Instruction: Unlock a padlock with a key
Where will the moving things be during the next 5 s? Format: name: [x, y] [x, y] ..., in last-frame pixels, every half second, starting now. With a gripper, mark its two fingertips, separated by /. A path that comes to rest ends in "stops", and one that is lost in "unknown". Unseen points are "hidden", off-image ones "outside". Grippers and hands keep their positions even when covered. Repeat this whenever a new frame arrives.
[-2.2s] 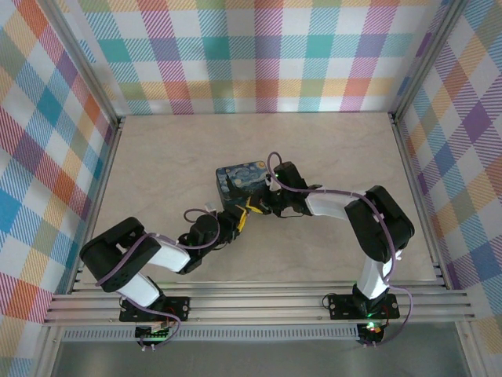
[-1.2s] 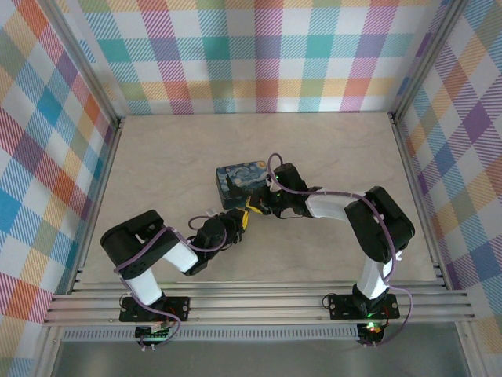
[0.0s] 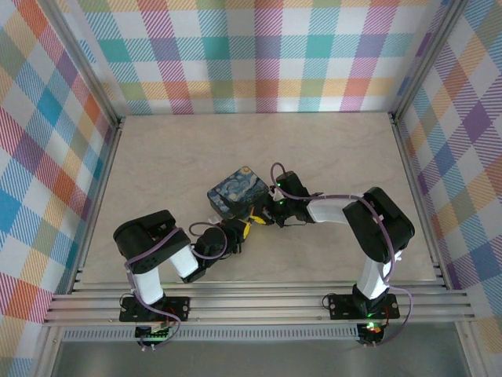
small metal key: [251, 222] [253, 224] [253, 228] [251, 235] [250, 232] [251, 229] [251, 228] [254, 225] [255, 228] [255, 229] hidden
robot's left gripper: [245, 221]/[245, 221] [249, 222]/[250, 222] [244, 227]/[250, 224] [242, 230]/[246, 225] [236, 229]/[239, 223] [247, 230]/[248, 224] [248, 226]/[249, 225] [252, 224]/[252, 224] [253, 228]/[253, 228] [248, 228]/[248, 228] [241, 228]/[241, 228]
robot's right gripper: [253, 213]/[254, 214] [255, 214]/[256, 215] [255, 218]/[256, 218] [253, 221]/[254, 222] [253, 220]/[254, 221] [253, 218]/[254, 219] [253, 217]/[254, 218] [256, 216]/[257, 217] [252, 220]/[259, 226] [250, 219]/[260, 227] [254, 214]/[264, 221]

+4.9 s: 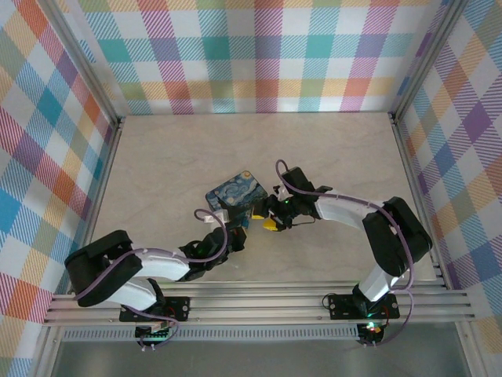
robot's left gripper: [242, 228]/[242, 228] [238, 229]/[238, 229] [242, 227]/[242, 227] [242, 227]/[242, 228] [245, 231]/[246, 231] [244, 230]/[244, 231] [245, 228]/[245, 228] [245, 228]/[245, 228] [237, 218]/[244, 223] [210, 213]/[224, 216] [208, 220]/[221, 220]
robot's right gripper: [254, 214]/[264, 221] [254, 214]/[264, 222] [252, 212]/[261, 220] [251, 213]/[260, 222] [250, 215]/[259, 225] [251, 218]/[259, 227] [248, 223]/[255, 230] [249, 224]/[250, 224] [252, 223]/[252, 223] [258, 222]/[258, 222] [262, 217]/[262, 217]

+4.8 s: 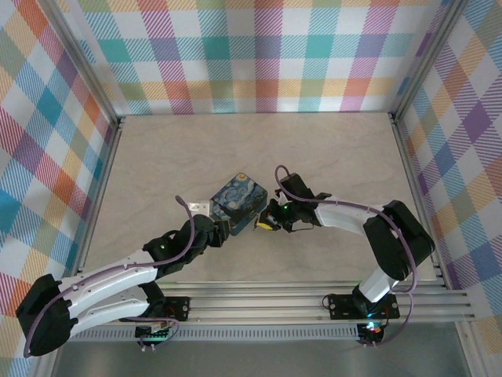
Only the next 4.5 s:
Starry Night tin box: [238, 204] [234, 201] [224, 196] [213, 192] stops
small blue padlock: [257, 221] [253, 213] [245, 201] [246, 189] [271, 193] [292, 202] stops
small metal key: [255, 228] [251, 218] [244, 206] [245, 195] [270, 199] [293, 209] [299, 209] stops
robot's left gripper: [208, 219]/[222, 221] [206, 221]/[220, 221] [203, 221]/[217, 221] [197, 222]/[211, 220] [194, 217]/[210, 216] [201, 206]/[228, 207] [166, 164]/[197, 167] [150, 173]/[179, 173] [153, 189]/[180, 187] [155, 183]/[181, 180]
robot's right gripper: [261, 219]/[261, 219] [261, 212]/[261, 212] [247, 196]/[247, 196] [244, 187]/[244, 187] [279, 190]/[280, 190] [289, 189]/[303, 192] [317, 158]/[344, 159] [340, 179]/[369, 180] [336, 180]/[363, 181] [337, 180]/[363, 181]

